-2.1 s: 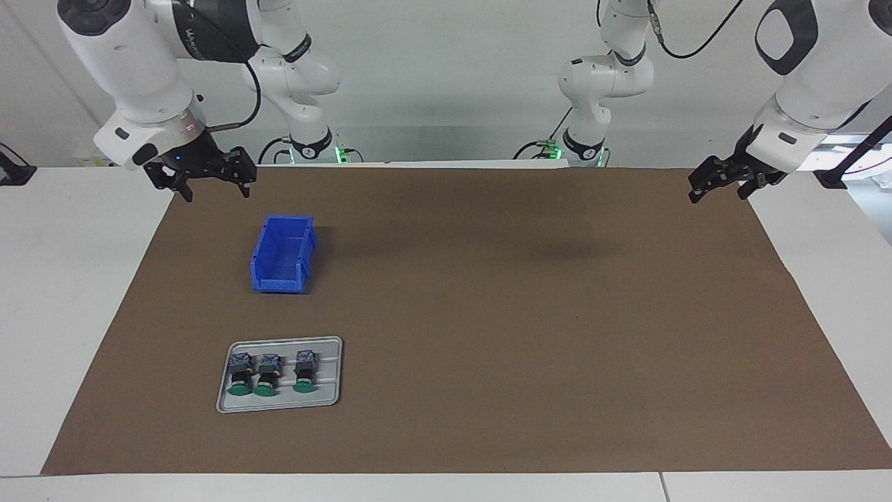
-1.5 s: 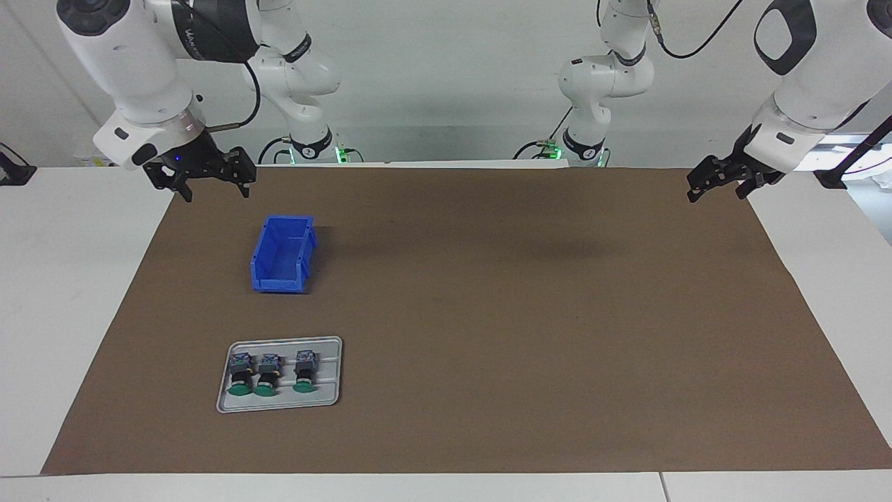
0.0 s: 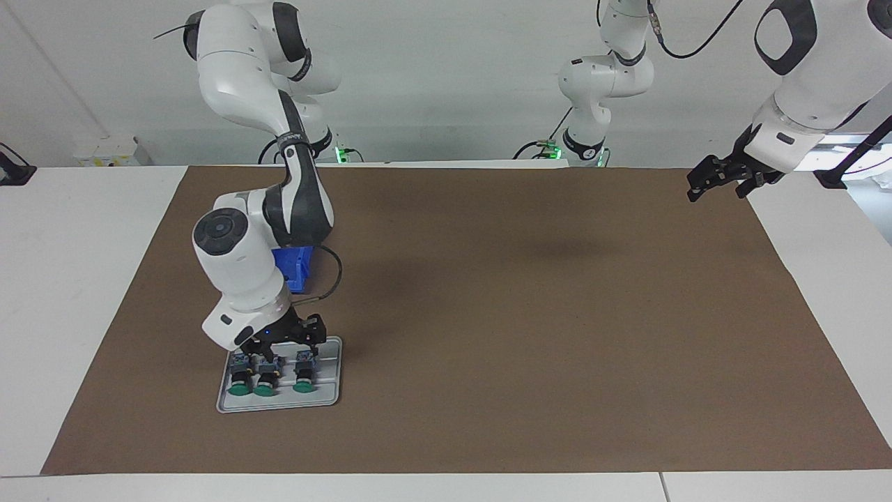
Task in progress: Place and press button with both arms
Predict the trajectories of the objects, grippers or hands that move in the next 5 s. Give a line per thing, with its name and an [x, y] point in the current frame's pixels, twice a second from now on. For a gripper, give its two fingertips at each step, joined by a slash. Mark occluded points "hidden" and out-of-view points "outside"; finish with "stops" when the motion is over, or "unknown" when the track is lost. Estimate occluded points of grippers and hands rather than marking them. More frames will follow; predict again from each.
green-capped push button: [304, 371] [304, 371] [305, 371] [321, 360] [376, 319] [431, 277] [459, 268] [475, 278] stops
robot's right gripper: [273, 358]/[314, 351] [284, 372]/[319, 366] [290, 371]/[321, 366] [294, 361]/[313, 358] [348, 305]/[367, 306] [431, 263]/[446, 271] [465, 252]/[474, 265] [478, 271]/[482, 285] [483, 272]/[485, 286] [482, 261]/[486, 292] [390, 236]/[406, 271]

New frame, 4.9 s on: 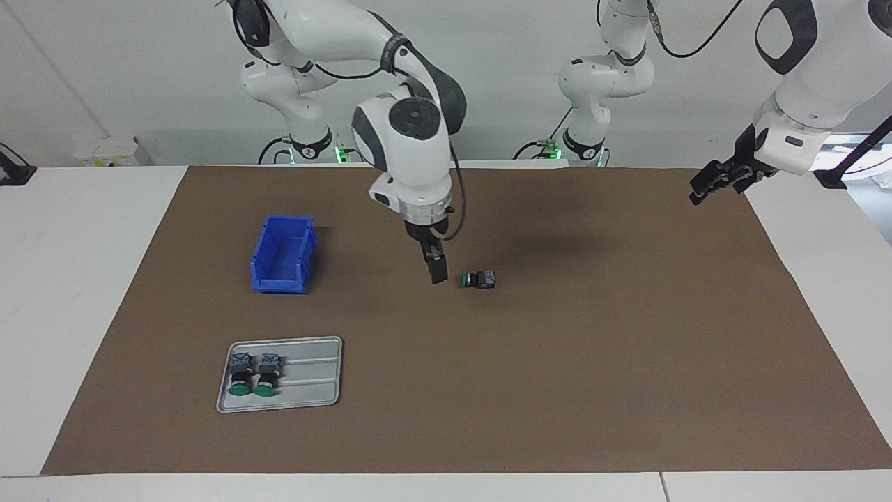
robot's left gripper: [698, 199]/[740, 188] [678, 204]/[715, 185] [643, 210]/[675, 185] [596, 229]/[616, 197] [541, 256]/[553, 224] [496, 275]/[502, 243] [477, 289]/[483, 258] [473, 293]/[479, 263] [474, 292]/[477, 268] stops
robot's right gripper: [426, 246]/[437, 281] [320, 211]/[346, 242] [222, 180]/[265, 197] [211, 190]/[261, 193] [184, 191]/[235, 193] stops

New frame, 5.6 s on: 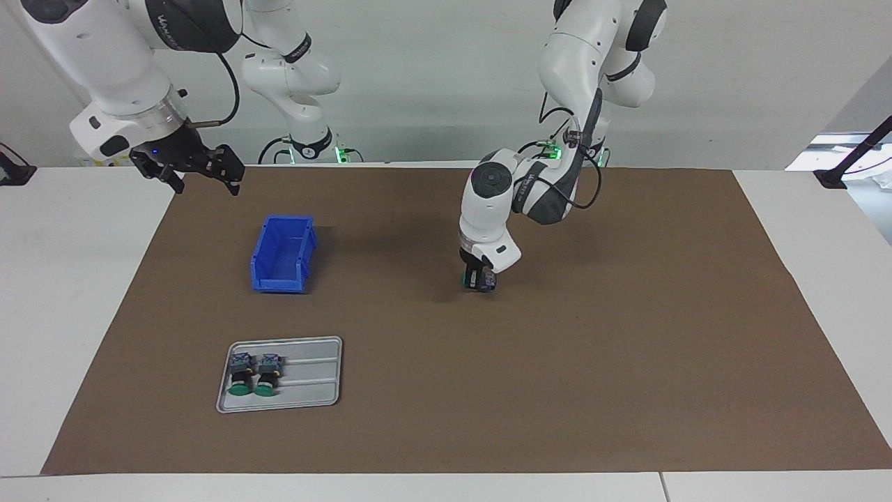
robot's left gripper: [473, 287]/[475, 276] [478, 281]/[479, 269] [470, 274]/[471, 262] [477, 275]/[478, 262] [489, 283]/[487, 271] [492, 285]/[489, 274] [492, 285]/[488, 275] [490, 288]/[486, 278] [493, 292]/[487, 277] [500, 295]/[491, 276] [500, 285]/[489, 264]

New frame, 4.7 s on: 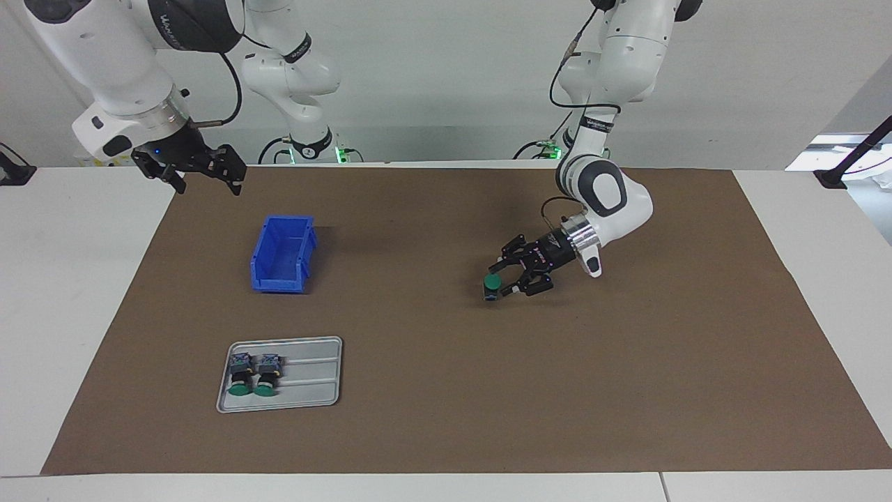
robot's left gripper: [504, 294]/[494, 273] [500, 282]/[490, 262] [496, 263]/[496, 258] [501, 272]/[503, 269] [500, 278]/[501, 277] [499, 284]/[500, 283] [498, 285]/[499, 284] [496, 285]/[497, 284] [511, 280]/[513, 277] [562, 267]/[574, 253] [621, 266]/[641, 239]
robot's right gripper: [185, 189]/[236, 191] [185, 189]/[236, 191] [185, 189]/[236, 191] [185, 189]/[236, 191] [185, 189]/[236, 191] [186, 189]/[237, 191] [186, 189]/[237, 191] [186, 189]/[237, 191] [191, 190]/[242, 191] [261, 205]/[311, 203] [395, 228]/[441, 227]

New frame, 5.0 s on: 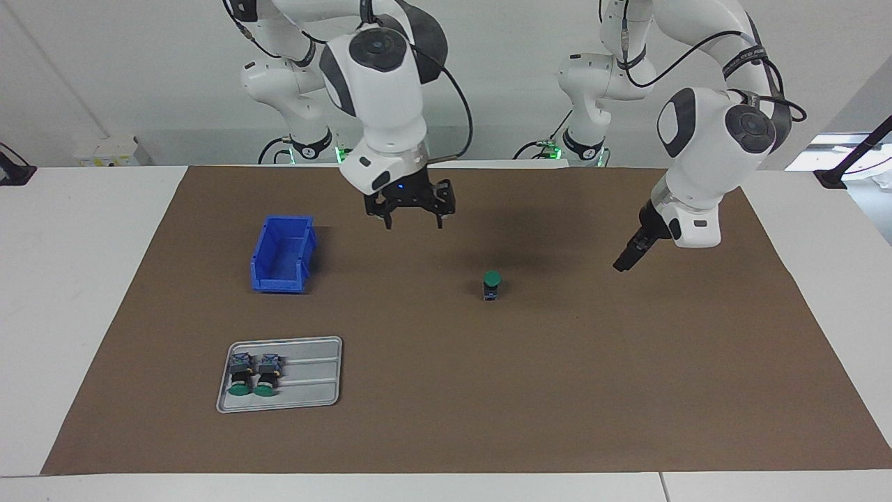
green-capped push button: [491, 286] [491, 286] [491, 286] [491, 286] [482, 285] [474, 285] [420, 277] [297, 260] [266, 255] [275, 260] [282, 262]
robot's left gripper: [620, 267]/[641, 239] [680, 239]/[708, 216] [727, 195]/[764, 178] [734, 185]/[777, 172] [709, 195]/[752, 183] [695, 195]/[738, 183] stops
robot's right gripper: [394, 227]/[440, 227] [459, 273]/[501, 271] [472, 286]/[510, 285] [469, 290]/[502, 288] [475, 287]/[503, 285] [478, 285]/[491, 285] [410, 285]/[426, 284] [274, 258]/[291, 255] [262, 253]/[277, 251] [272, 258]/[287, 257] [278, 261]/[292, 259]

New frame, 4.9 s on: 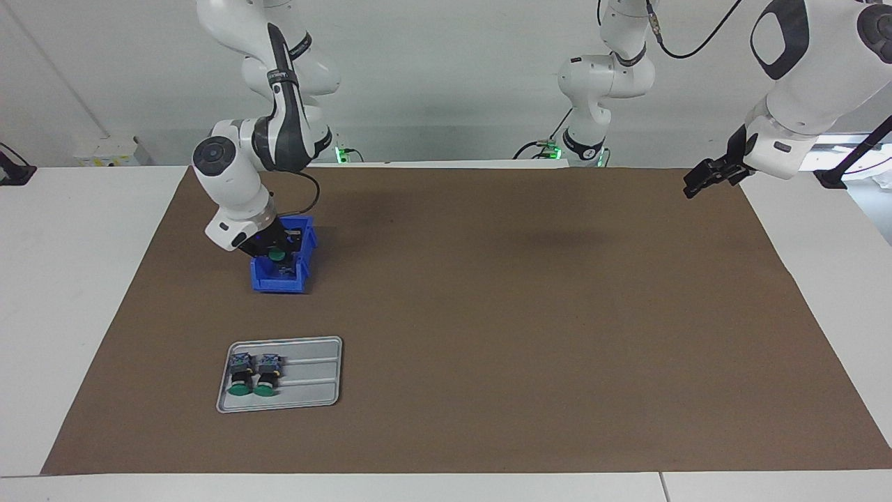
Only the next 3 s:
robot's right gripper: [277, 260]/[291, 258] [276, 261]/[294, 258] [274, 260]/[294, 257] [249, 242]/[282, 238] [201, 193]/[251, 188] [172, 181]/[226, 178] [177, 187]/[230, 184]

